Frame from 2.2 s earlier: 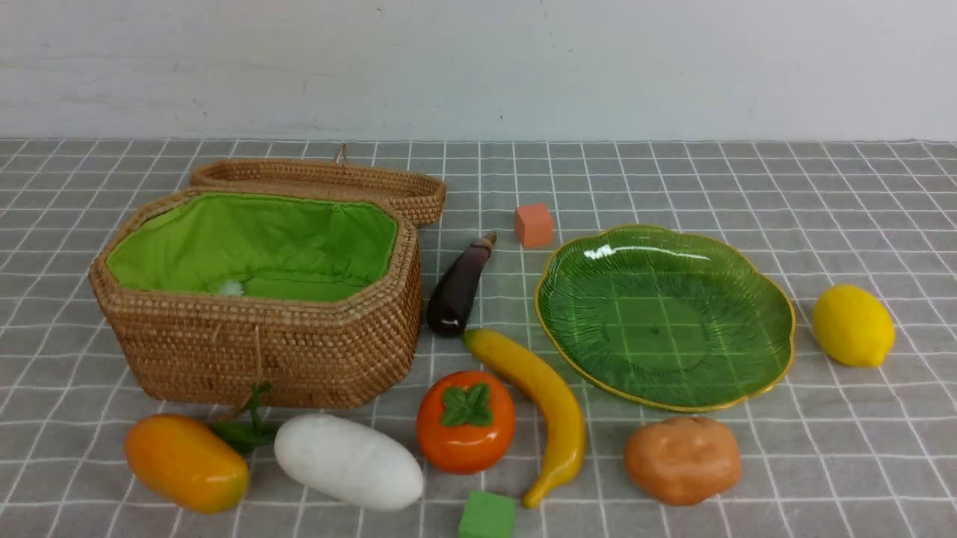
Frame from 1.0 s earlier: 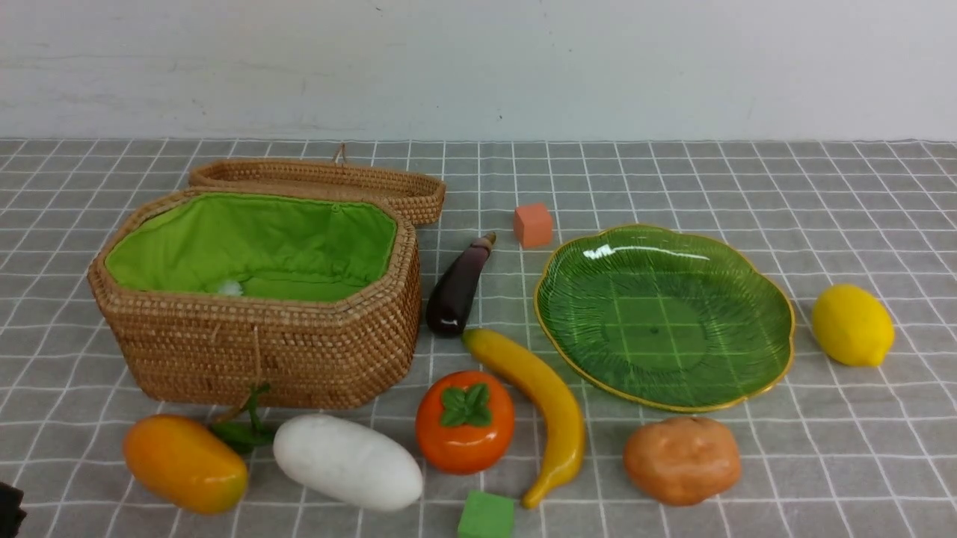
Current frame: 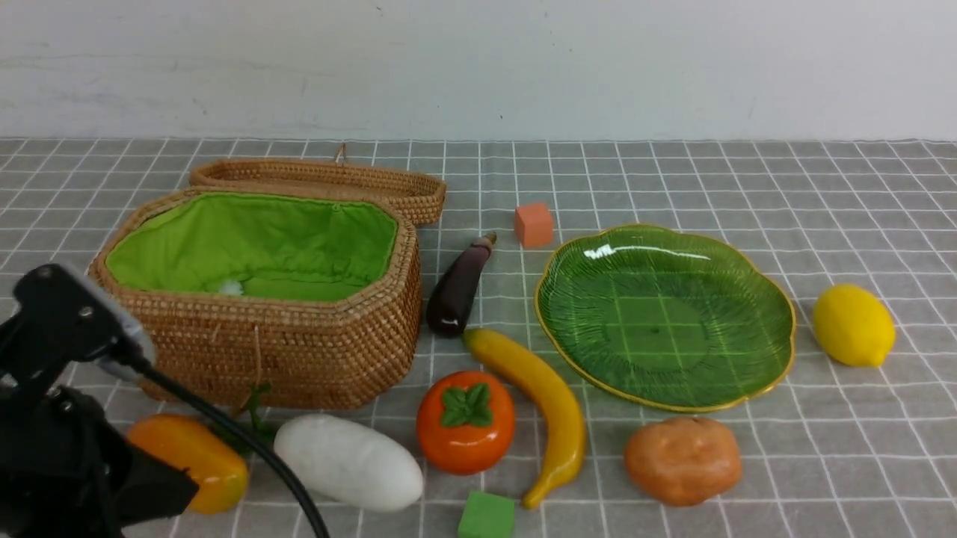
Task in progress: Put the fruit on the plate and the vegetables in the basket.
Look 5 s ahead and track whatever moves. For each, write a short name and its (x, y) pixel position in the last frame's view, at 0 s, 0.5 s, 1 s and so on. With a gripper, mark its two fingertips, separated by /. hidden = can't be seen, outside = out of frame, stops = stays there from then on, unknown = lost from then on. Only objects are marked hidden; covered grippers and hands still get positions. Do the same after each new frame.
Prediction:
orange mango: (187, 463) (185, 473) (184, 482) (182, 492) (186, 426) (316, 249) (607, 302) (674, 306) (690, 309) (710, 312) (704, 317)
white radish with leaves: (341, 460) (341, 460) (341, 460) (341, 460) (341, 460) (341, 460) (341, 460) (341, 460) (341, 460) (341, 460) (323, 470)
robot's left gripper: (182, 503)/(182, 503) (181, 451)/(182, 523) (187, 434)/(163, 516) (189, 470)/outside (146, 421)/(158, 497) (262, 233)/(294, 307) (595, 290)/(630, 348) (658, 303)/(695, 360) (606, 239)/(636, 266) (354, 474)/(355, 508) (384, 438)/(366, 521)

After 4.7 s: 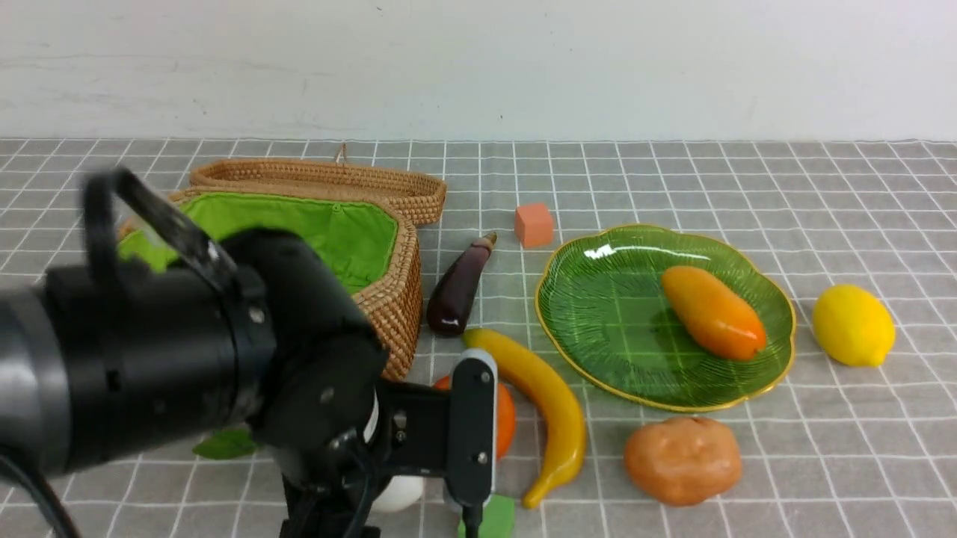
white radish with leaves: (341, 460) (311, 477) (278, 484) (278, 338) (288, 269) hidden (304, 297) stops
orange-red persimmon: (465, 421) (465, 421) (465, 421) (465, 421) (465, 421) (465, 421) hidden hidden hidden (543, 348) (566, 349)
robot's left gripper: (359, 453)/outside (367, 454)/(353, 526) (346, 449)/(348, 520) (311, 143)/(335, 212) (309, 160)/(353, 232) (488, 441)/(489, 443) (478, 405)/(524, 477) (461, 406)/(499, 467) (461, 407)/(492, 454) (477, 385)/(515, 431) (614, 287)/(660, 317)

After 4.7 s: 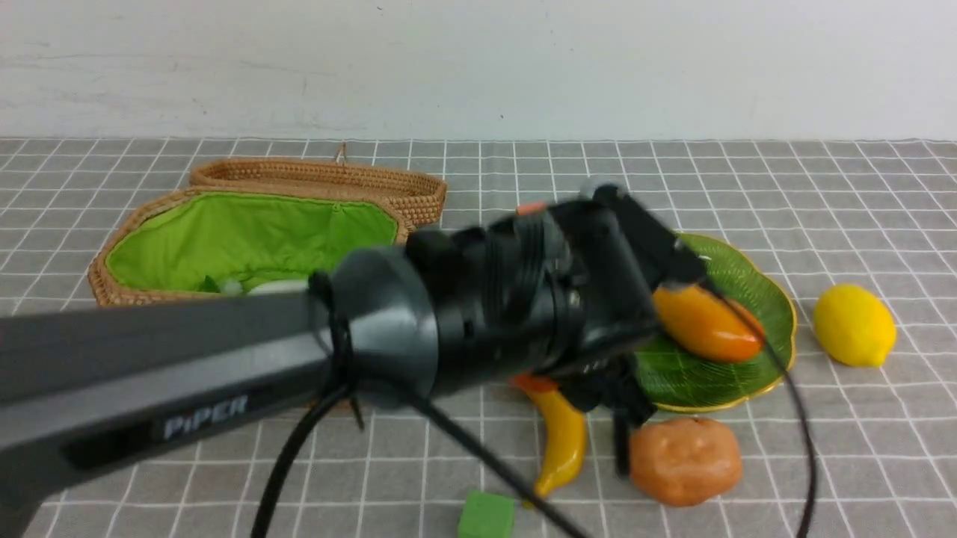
orange mango: (701, 320) (708, 313) (715, 307) (720, 304) (713, 312) (708, 317) stops
orange-red persimmon: (543, 348) (582, 349) (621, 350) (652, 351) stops
purple eggplant: hidden hidden hidden (458, 288) (458, 288) (458, 289) (428, 281) (352, 260) (275, 238) (239, 237) (260, 274)
robot's left gripper: (525, 333)/(567, 378) (615, 309)/(654, 340) (588, 254)/(649, 300) (470, 252)/(510, 279) (453, 265)/(489, 290) (448, 257)/(484, 283) (456, 274)/(485, 296) (460, 229)/(493, 251) (352, 140)/(382, 183) (240, 196)/(258, 249) (214, 128)/(257, 157)

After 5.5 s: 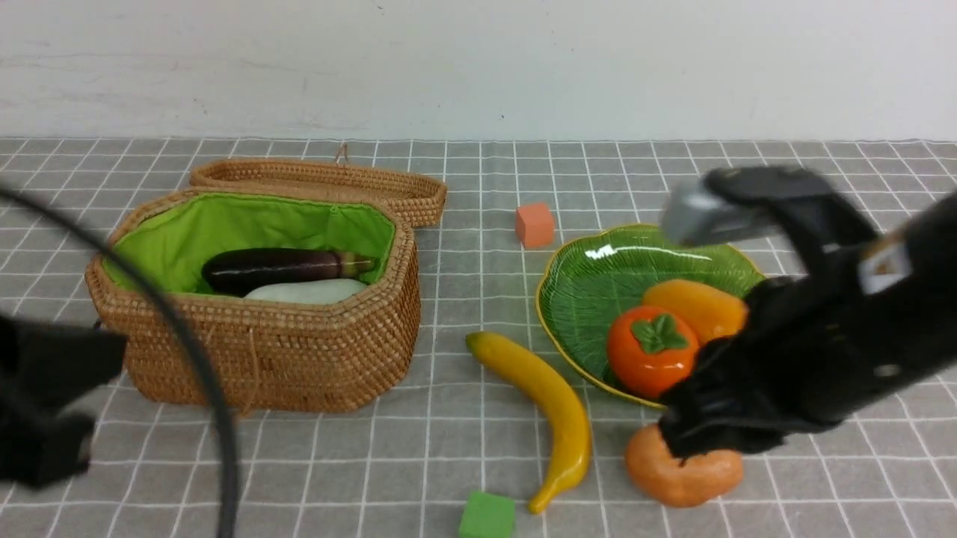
yellow banana: (549, 409) (549, 409) (533, 413) (575, 359) (631, 290) (664, 258) (664, 278) stops
robot's left gripper: (118, 327)/(118, 327) (59, 474)/(59, 474) (65, 495)/(65, 495) (68, 493)/(68, 493) (157, 473)/(157, 473) (162, 492)/(162, 492) (163, 495)/(163, 495) (165, 505)/(165, 505) (167, 524)/(167, 525) stops
robot's right gripper: (689, 426)/(709, 418) (558, 429)/(602, 415) (541, 453)/(582, 444) (555, 344)/(592, 332) (703, 275)/(725, 254) (700, 277)/(733, 238) (790, 288)/(821, 270) (706, 514)/(696, 422) (688, 503)/(673, 420) (688, 509)/(675, 427) (682, 509)/(668, 430)

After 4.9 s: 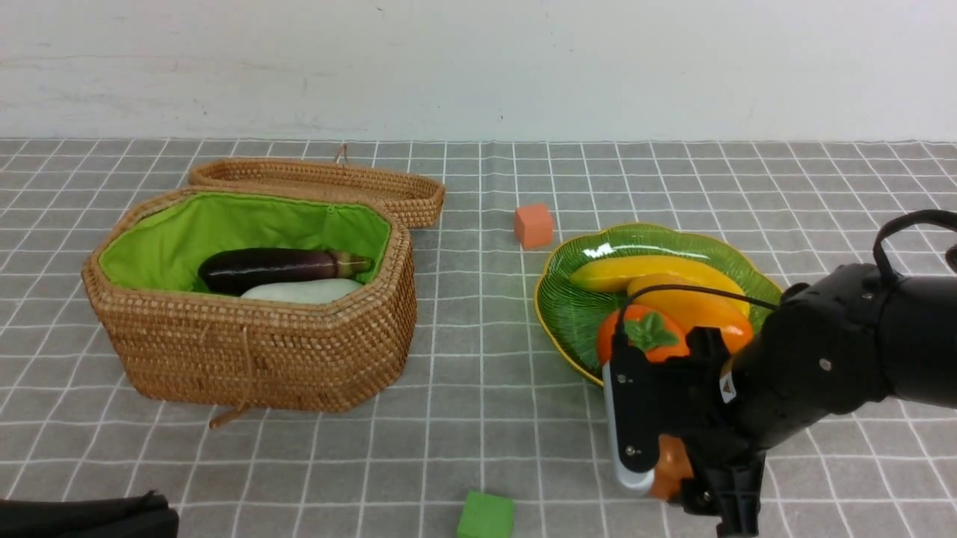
brown potato: (683, 462) (682, 463) (573, 315) (465, 167) (350, 196) (315, 259) (323, 262) stops
yellow lemon: hidden hidden hidden (855, 327) (855, 327) (855, 327) (855, 327) (855, 327) (865, 330) (875, 339) (772, 297)
robot's left gripper: (167, 525)/(168, 527) (166, 524)/(168, 528) (167, 522)/(169, 526) (141, 446)/(145, 450) (47, 346)/(52, 348) (48, 353)/(54, 355) (174, 477)/(174, 477) (184, 488)/(184, 488) (185, 492)/(185, 492) (185, 492)/(185, 492) (173, 448)/(174, 448)
robot's right gripper: (681, 508)/(667, 429) (681, 515)/(667, 437) outside/(685, 485) (565, 354)/(606, 306) (234, 191)/(281, 147) (292, 221)/(343, 171) (698, 96)/(705, 93) (858, 291)/(937, 296) (816, 300)/(885, 309) (819, 332)/(880, 341) (698, 258)/(755, 263)

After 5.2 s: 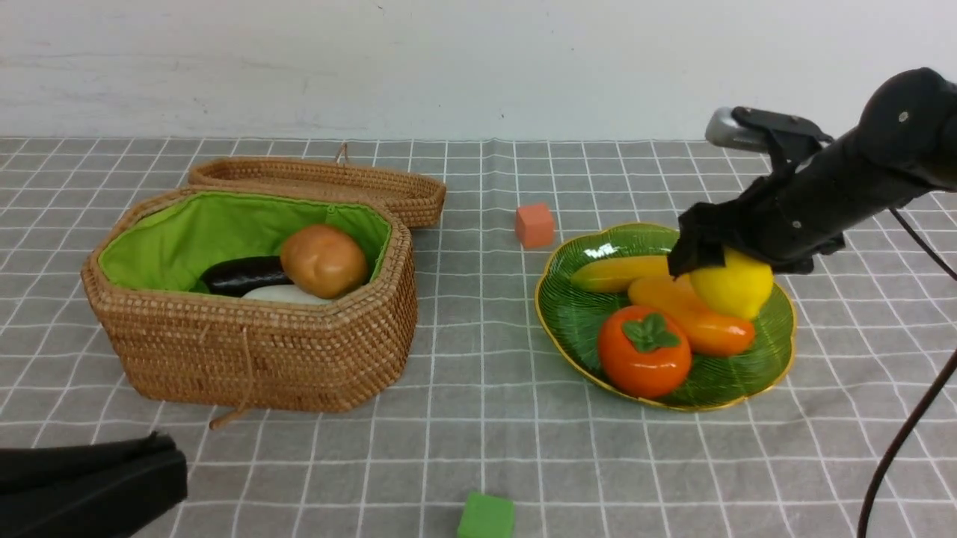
yellow lemon: (731, 279) (640, 261) (596, 286) (590, 300) stops
robot's left gripper: (178, 464)/(178, 464) (182, 477)/(182, 478) (182, 479)/(183, 480) (128, 347)/(128, 348) (75, 452)/(75, 452) (128, 508)/(128, 508) (128, 509)/(130, 510) (129, 509)/(130, 511) (128, 509)/(131, 511) (5, 454)/(5, 454) outside
robot's right gripper: (675, 266)/(729, 270) (560, 231)/(608, 241) (556, 241)/(613, 249) (736, 200)/(749, 198) outside outside outside outside stops

